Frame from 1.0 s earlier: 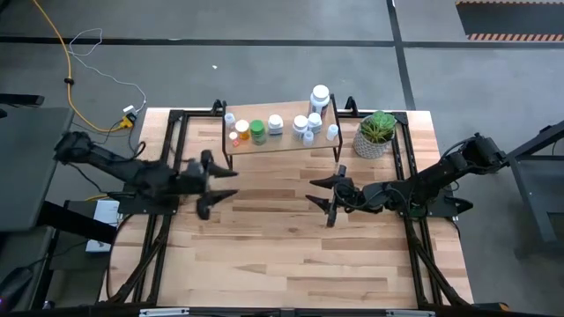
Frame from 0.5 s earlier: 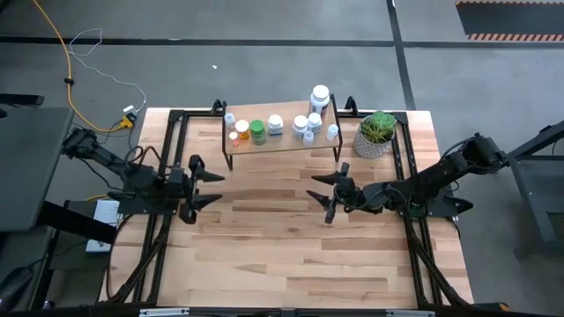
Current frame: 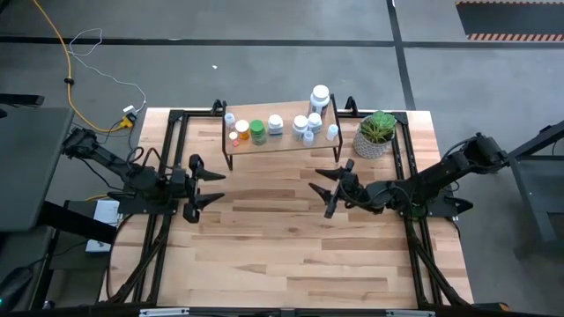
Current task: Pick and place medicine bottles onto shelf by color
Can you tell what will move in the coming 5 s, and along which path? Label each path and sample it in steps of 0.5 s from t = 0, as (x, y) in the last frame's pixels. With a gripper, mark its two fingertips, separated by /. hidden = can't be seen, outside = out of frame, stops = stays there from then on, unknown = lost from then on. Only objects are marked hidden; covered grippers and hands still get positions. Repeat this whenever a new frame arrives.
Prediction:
robot's left gripper: (225, 178)/(225, 194) (227, 173)/(226, 188) (228, 165)/(227, 178) (224, 174)/(224, 175) (223, 174)/(223, 174) (224, 176)/(224, 176) stops
robot's right gripper: (309, 183)/(315, 171) (309, 184)/(314, 172) (313, 187)/(318, 174) (316, 186)/(321, 174) (319, 189)/(323, 177) (339, 183)/(341, 177) (344, 166)/(344, 166) (354, 169)/(354, 169) (359, 173)/(359, 173) (358, 173)/(358, 173) (357, 180)/(357, 180)

